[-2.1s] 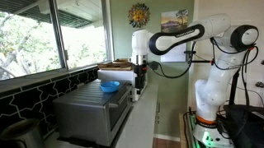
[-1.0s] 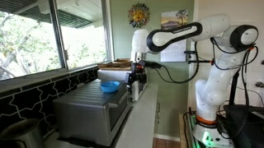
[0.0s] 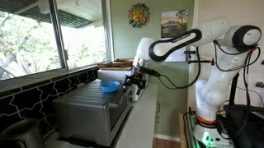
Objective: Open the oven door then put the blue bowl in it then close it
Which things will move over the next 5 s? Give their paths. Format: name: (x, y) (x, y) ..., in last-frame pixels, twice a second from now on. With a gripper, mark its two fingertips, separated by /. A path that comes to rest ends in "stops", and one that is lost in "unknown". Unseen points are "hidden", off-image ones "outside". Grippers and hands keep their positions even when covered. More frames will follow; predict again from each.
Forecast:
glass oven door with metal handle: (118, 111) (118, 111) (119, 112) (120, 112) (125, 115) (127, 116) (129, 118) (133, 124) stops
gripper: (137, 95)/(125, 93) (137, 95)/(125, 93) (137, 96)/(126, 93) (142, 97)/(130, 95) (150, 102)/(139, 101) (153, 103)/(142, 103) (156, 104)/(145, 104) (161, 106)/(150, 107) (161, 101)/(150, 102) (148, 88)/(137, 85) (132, 85)/(121, 81)

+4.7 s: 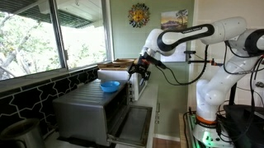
blue bowl: (110, 87) (110, 87) (113, 86) (115, 85) (118, 85) (133, 92) (133, 94) (129, 96) (126, 98) (123, 100) (119, 100)
gripper: (140, 85)/(129, 81) (127, 86)/(116, 82) (118, 86)/(113, 84) (117, 85)/(117, 85) (128, 84)/(127, 83) (144, 89)/(143, 89) (143, 99)/(143, 99) (142, 99)/(142, 99) (135, 98)/(134, 98) (132, 100)/(131, 100) (127, 100)/(126, 100)

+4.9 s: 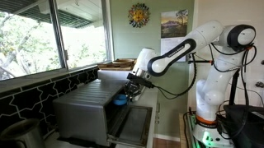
gripper: (128, 100)/(127, 100) (124, 101)/(124, 100) (124, 101)/(123, 100) (130, 104)/(122, 101) (133, 106)/(122, 100) (133, 106)/(122, 100) (132, 105)/(121, 100) (130, 101)/(120, 97) (129, 98)/(120, 95) (138, 98)/(129, 97) (142, 95)/(134, 94)

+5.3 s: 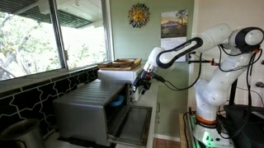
glass oven door with metal handle: (134, 125) (134, 125) (134, 125) (134, 125) (134, 125) (133, 122) (128, 117) (121, 112) (119, 112) stops
gripper: (142, 94)/(134, 92) (146, 97)/(141, 94) (151, 104)/(147, 100) (153, 108)/(149, 104) (152, 110)/(146, 104) (150, 106)/(144, 98) (141, 98)/(137, 88) (137, 89)/(134, 78) (136, 86)/(133, 76) (140, 82)/(136, 74) (148, 77)/(144, 73)

